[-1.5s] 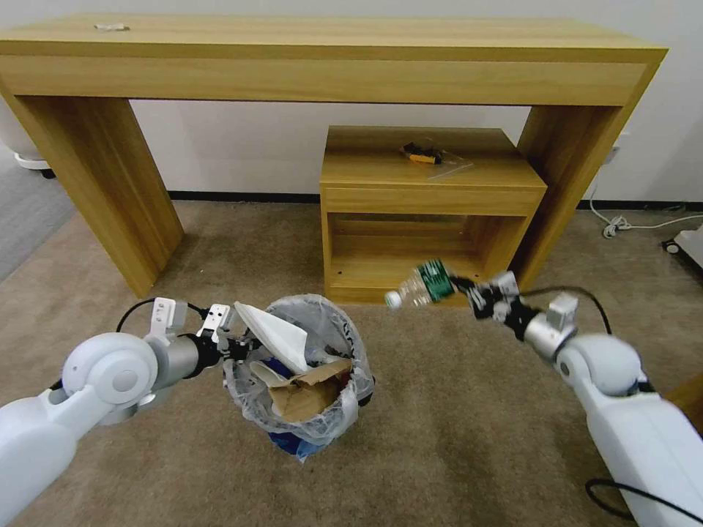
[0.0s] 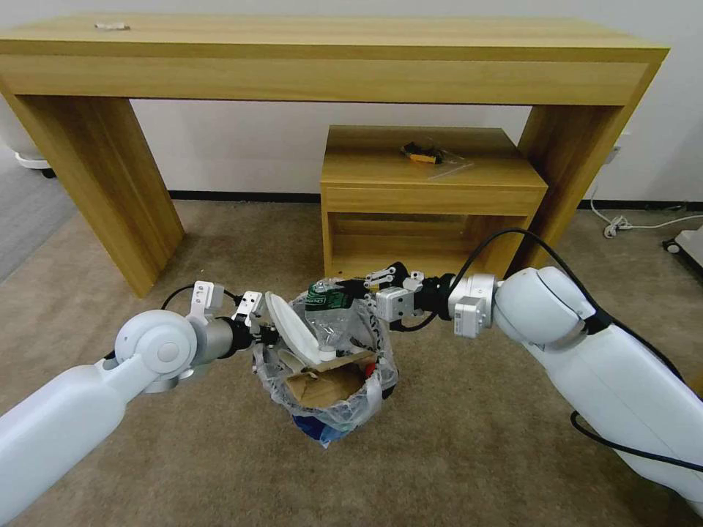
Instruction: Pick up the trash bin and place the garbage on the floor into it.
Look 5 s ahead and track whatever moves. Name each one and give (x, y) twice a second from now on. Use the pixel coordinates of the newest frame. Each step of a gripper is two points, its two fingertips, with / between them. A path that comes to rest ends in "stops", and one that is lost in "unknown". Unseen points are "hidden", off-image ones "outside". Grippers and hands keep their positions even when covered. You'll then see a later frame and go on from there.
clear plastic bottle with green label: (328, 314) (324, 323) (297, 325) (275, 341) (264, 356) (261, 359) (263, 360) (269, 361) (274, 363) stops
blue trash bin with liner: (326, 366) (319, 360) (295, 355) (272, 372) (263, 386) (261, 389) (264, 390) (270, 392) stops
robot's left gripper: (291, 332)/(292, 332) (286, 328)/(286, 328) (252, 330)/(252, 330) (238, 345)/(238, 345) (222, 380)/(222, 380) (217, 383)/(217, 383) (225, 384)/(225, 384) (229, 387)/(229, 387) (225, 391)/(243, 384) (212, 389)/(251, 370) (188, 377)/(227, 353)
robot's right gripper: (339, 286)/(339, 290) (352, 257)/(347, 295) (457, 235)/(414, 260) (540, 288)/(486, 295) (551, 296)/(493, 302) (550, 295)/(492, 301) (548, 294)/(490, 300) stops

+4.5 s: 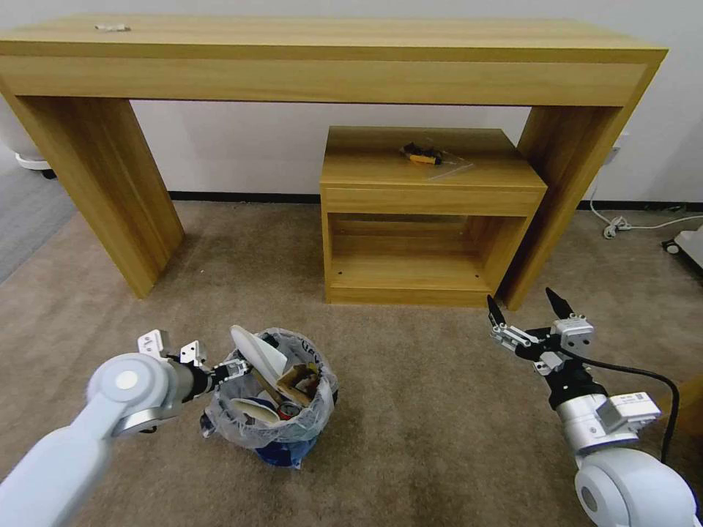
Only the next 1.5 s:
robot's left gripper: (212, 389)/(251, 370) (188, 377)/(227, 353) (131, 301)/(181, 300) (107, 345)/(167, 343)
robot's right gripper: (549, 291)/(490, 298) (546, 289)/(488, 295) (556, 307)/(497, 310) (597, 340)/(525, 339)

